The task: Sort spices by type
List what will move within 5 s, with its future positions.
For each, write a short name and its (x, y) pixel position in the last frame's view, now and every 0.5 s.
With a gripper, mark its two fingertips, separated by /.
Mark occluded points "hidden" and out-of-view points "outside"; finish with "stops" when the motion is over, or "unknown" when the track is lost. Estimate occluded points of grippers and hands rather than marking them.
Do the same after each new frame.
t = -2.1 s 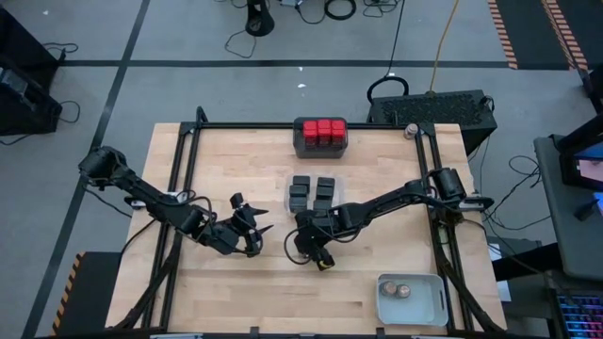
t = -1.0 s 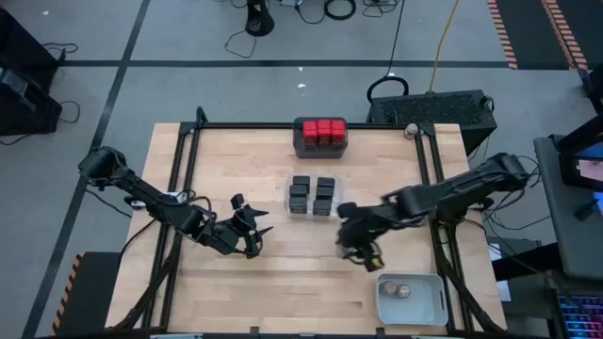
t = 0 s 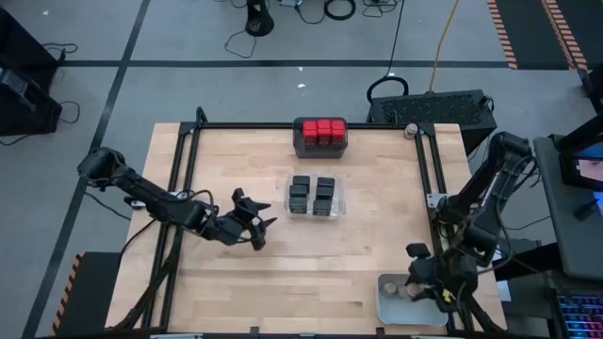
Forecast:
small round spice jar with silver lid: (414, 291) (403, 296) (393, 300) stops
robot's left gripper: (272, 206)/(277, 218) (276, 199)/(282, 210) (277, 203)/(283, 214) (277, 203)/(283, 215) (277, 203)/(283, 215) (277, 204)/(283, 216) (277, 205)/(283, 216) (278, 207)/(283, 218) (281, 211)/(286, 223) stops
robot's right gripper: (413, 298)/(407, 287) (406, 315)/(399, 304) (393, 312)/(387, 302) (390, 310)/(384, 299) (390, 309)/(384, 298) (391, 311)/(383, 297) (395, 312)/(386, 298) (371, 238)/(371, 223) (372, 140)/(381, 131) (398, 125)/(408, 120) (400, 128)/(408, 120)

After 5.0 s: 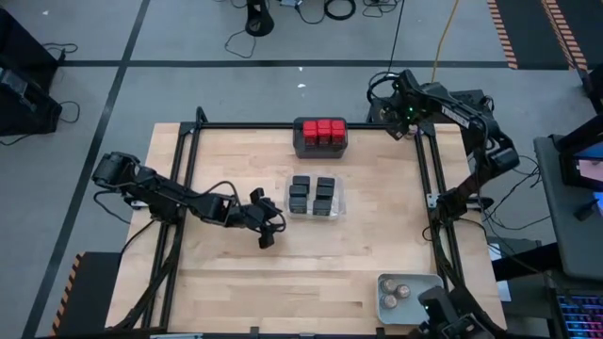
small round spice jar with silver lid: (411, 131) (411, 131) (411, 131) (411, 131) (411, 135) (410, 142) (410, 143) (410, 143) (409, 144) (407, 146) (402, 152)
robot's right gripper: (400, 128)/(408, 120) (404, 134)/(411, 125) (402, 131)/(410, 123) (406, 133)/(413, 126) (405, 137)/(411, 130) (406, 141)/(412, 133) (404, 144)/(411, 138) (412, 142)/(417, 134) (421, 135)/(422, 133) (414, 139)/(414, 139) (413, 146)/(413, 146)

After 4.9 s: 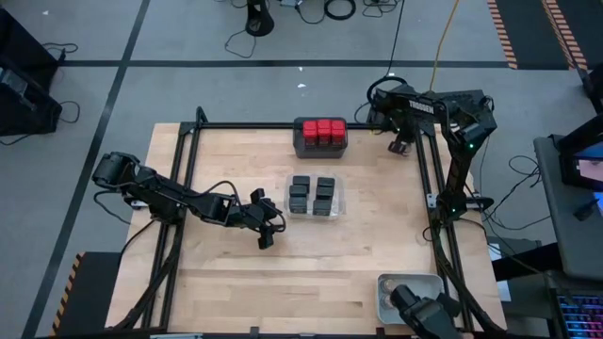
small round spice jar with silver lid: (404, 149) (394, 165) (393, 167) hidden hidden hidden hidden hidden hidden hidden hidden
robot's right gripper: (413, 143)/(413, 143) (399, 158)/(399, 158) (394, 155)/(394, 155) (395, 168)/(398, 159) (394, 168)/(399, 153) (393, 173)/(398, 158) (394, 172)/(398, 159) (395, 169)/(397, 161) (396, 167)/(398, 160) (389, 192)/(390, 185) (402, 228)/(403, 220)

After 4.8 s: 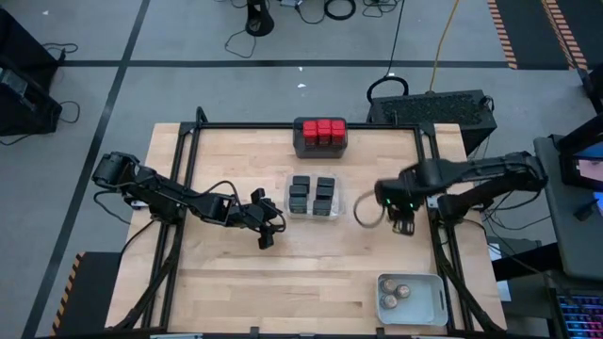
robot's left gripper: (283, 212)/(286, 225) (283, 213)/(286, 226) (285, 212)/(288, 224) (288, 211)/(290, 224) (288, 215)/(290, 228) (288, 217)/(290, 230) (288, 217)/(290, 230) (288, 217)/(290, 230) (288, 217)/(290, 230) (289, 217)/(291, 230) (298, 229)/(297, 244)
robot's right gripper: (398, 215)/(399, 207) (406, 250)/(407, 241) (417, 286)/(418, 278) (421, 303)/(422, 294) (415, 308)/(416, 300) (408, 304)/(410, 296) (407, 303)/(409, 294) (408, 307)/(409, 295) (407, 306)/(408, 294) (393, 301)/(393, 287) (378, 270)/(376, 261)

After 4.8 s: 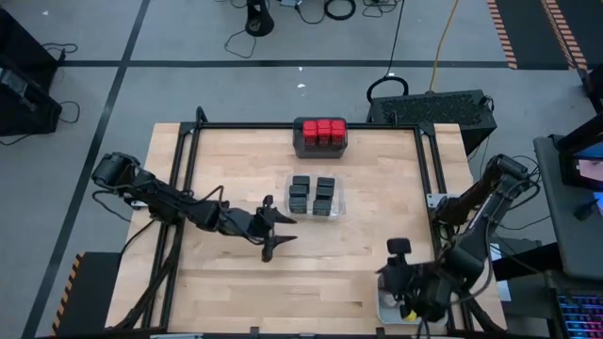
robot's left gripper: (297, 222)/(297, 237) (297, 234)/(295, 250) (274, 217)/(273, 233) (253, 201)/(253, 215) (249, 201)/(248, 214) (249, 200)/(249, 213) (246, 194)/(247, 206) (242, 190)/(241, 203) (241, 193)/(240, 205) (242, 190)/(242, 201) (242, 190)/(242, 201)
robot's right gripper: (379, 287)/(378, 275) (366, 253)/(365, 251) (356, 226)/(356, 225) (362, 210)/(362, 210) (366, 205)/(366, 205) stops

